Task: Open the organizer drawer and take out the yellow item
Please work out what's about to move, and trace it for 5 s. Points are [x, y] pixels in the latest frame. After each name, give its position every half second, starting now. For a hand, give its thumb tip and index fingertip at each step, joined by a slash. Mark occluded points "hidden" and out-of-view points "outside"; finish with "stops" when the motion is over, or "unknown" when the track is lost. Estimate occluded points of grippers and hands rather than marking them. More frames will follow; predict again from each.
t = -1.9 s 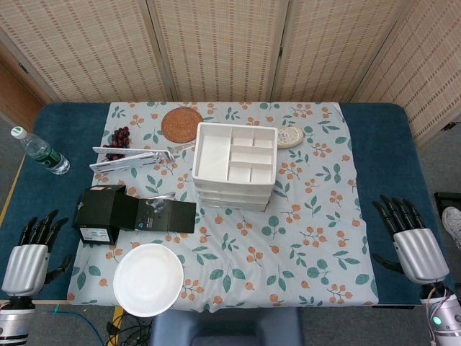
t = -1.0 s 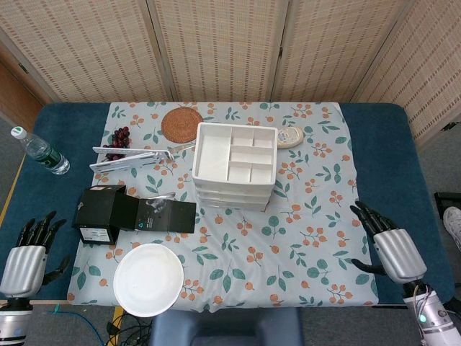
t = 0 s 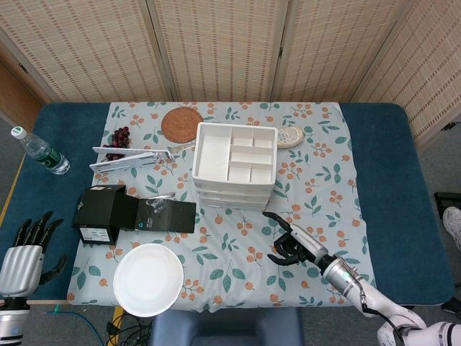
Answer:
right robot hand: [268, 255]/[263, 213] [246, 235]/[244, 196] [234, 227]/[230, 194] [228, 223]/[225, 192] [224, 221]/[221, 191] [224, 221]/[220, 191] [225, 224]/[220, 194] [226, 227]/[221, 198] [230, 229]/[224, 199] [243, 241]/[233, 208] [256, 228]/[245, 196]

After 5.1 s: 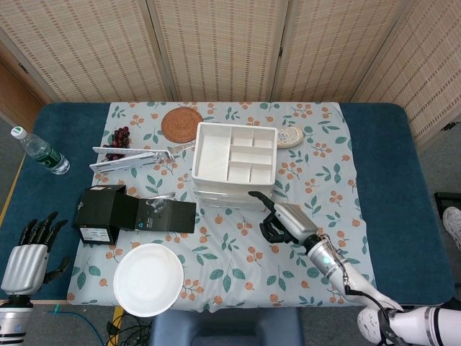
clear plastic organizer drawer: [233, 177] [233, 177] [233, 179] [232, 190] [231, 201] [230, 210] stops
left robot hand: [69, 257]/[67, 221] [69, 256]/[68, 221] [69, 256]/[67, 221] [68, 257]/[66, 221] [68, 257]/[67, 221] [69, 257]/[67, 221] [70, 257]/[69, 221] [67, 257]/[65, 221] [64, 259]/[62, 223] [60, 259]/[58, 223] [59, 259]/[55, 223]
right robot hand: [260, 225]/[249, 192] [258, 222]/[246, 192] [256, 222]/[245, 195] [256, 228]/[244, 210] [256, 239]/[243, 221] [257, 249]/[242, 230] [260, 249]/[244, 216] [263, 251]/[244, 218] [250, 232]/[225, 207] [238, 226]/[213, 202] [235, 224]/[212, 196]

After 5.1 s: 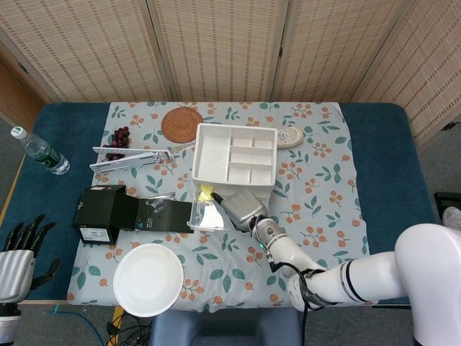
small yellow packet: [206, 192] [206, 192] [205, 192] [210, 200] [211, 203] [211, 205] [211, 208] stops
right robot hand: [234, 224]/[212, 195] [231, 223]/[207, 193] [225, 222]/[203, 192] [232, 227]/[210, 200] [233, 225]/[210, 196] [232, 224]/[209, 195] [234, 227]/[209, 195] [229, 229]/[205, 195] [231, 229]/[208, 195] [231, 220]/[209, 196] [222, 218]/[202, 198]

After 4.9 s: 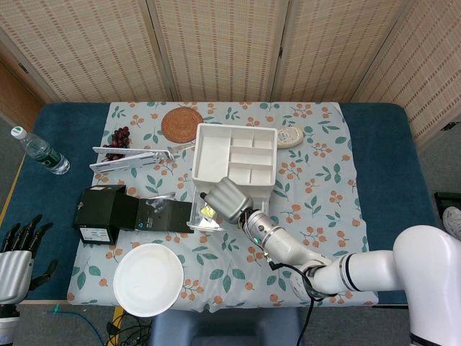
small yellow packet: [210, 209] [209, 209] [210, 210] [211, 212] [209, 213] [209, 214] [208, 214] [216, 210] [243, 199] [297, 200] [301, 221]
left robot hand: [56, 259]/[53, 223] [53, 260]/[50, 224] [54, 260]/[50, 224] [54, 260]/[50, 224] [53, 261]/[49, 224] [52, 261]/[48, 224] [52, 261]/[48, 224] [54, 259]/[50, 222] [58, 256]/[55, 220] [64, 254]/[62, 217] [65, 253]/[63, 217]
right robot hand: [223, 218]/[202, 197] [218, 217]/[198, 198] [218, 218]/[202, 200] [218, 220]/[205, 202] [216, 220]/[204, 204] [215, 220]/[203, 205] [214, 219]/[203, 205] [224, 214]/[214, 201] [252, 204]/[243, 190] [304, 208]/[298, 193] [307, 227]/[302, 214]

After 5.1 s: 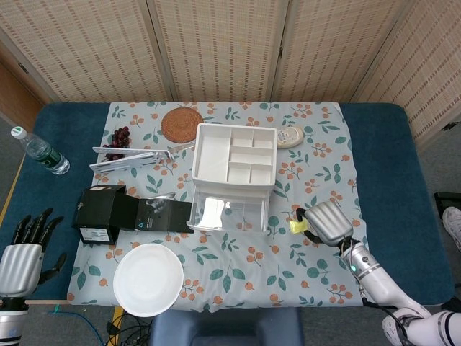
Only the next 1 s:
small yellow packet: [299, 226] [280, 244] [267, 247]
right robot hand: [305, 232]/[300, 219] [287, 249]/[281, 237] [285, 255]/[270, 228]

